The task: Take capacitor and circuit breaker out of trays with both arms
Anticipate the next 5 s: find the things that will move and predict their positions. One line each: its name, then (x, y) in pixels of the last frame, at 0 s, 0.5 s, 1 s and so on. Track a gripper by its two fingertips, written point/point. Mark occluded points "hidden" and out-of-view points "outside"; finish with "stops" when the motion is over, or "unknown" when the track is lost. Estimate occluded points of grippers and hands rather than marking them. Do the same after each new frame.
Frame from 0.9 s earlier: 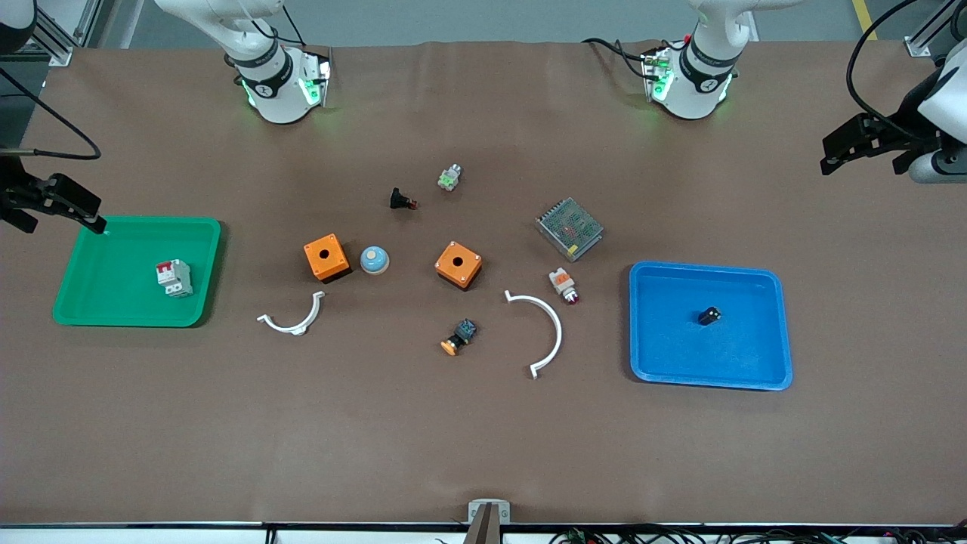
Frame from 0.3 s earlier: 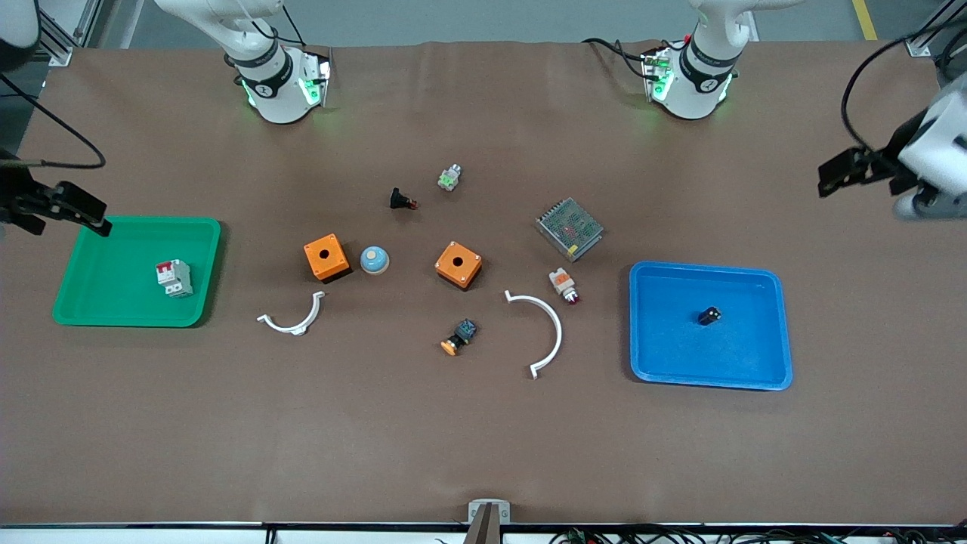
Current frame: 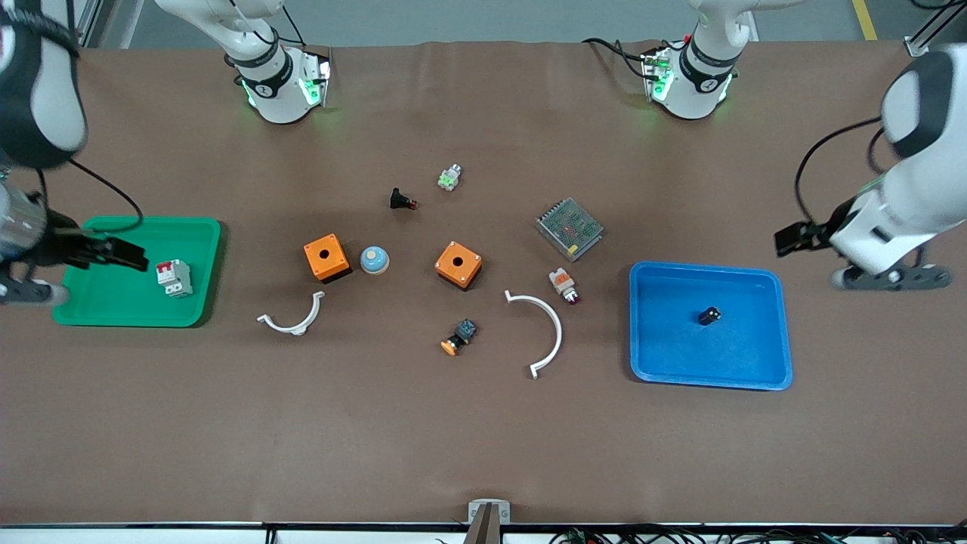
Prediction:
white and red circuit breaker: (175, 278) (175, 278) (175, 278) (175, 278) (179, 294) (228, 311) (272, 318) (313, 322) (326, 323) stops
robot's left gripper: (782, 251)/(838, 250) (719, 296)/(762, 294) (693, 313)/(722, 313) (692, 319)/(717, 319) (694, 318)/(714, 318) (699, 319)/(714, 319) (627, 292)/(642, 290) (554, 255)/(569, 251) (507, 222)/(521, 217) (504, 245)/(517, 239) (509, 261)/(521, 255)
robot's right gripper: (89, 262)/(142, 264) (111, 290)/(153, 287) (138, 277)/(173, 270) (154, 274)/(184, 269) (167, 289)/(182, 284) (215, 308)/(231, 305) (293, 316)/(309, 317) (315, 318)/(334, 320) (217, 321)/(257, 326) (121, 273)/(171, 272) (63, 242)/(122, 240)

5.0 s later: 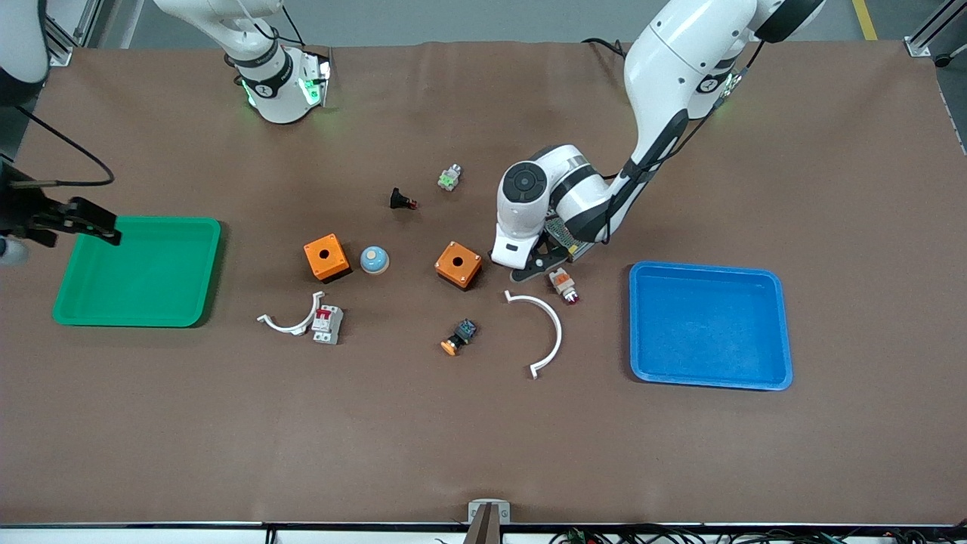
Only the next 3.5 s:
robot's left gripper: (509, 262)/(521, 256) (520, 293)/(553, 272) (667, 327)/(714, 302) (743, 285)/(801, 267) (806, 224)/(870, 216) (815, 200)/(878, 198) (815, 190)/(880, 189) (820, 200)/(884, 199)
robot's right gripper: (57, 242)/(116, 240) (20, 238)/(82, 242) (29, 238)/(89, 245) (33, 237)/(92, 244) stops

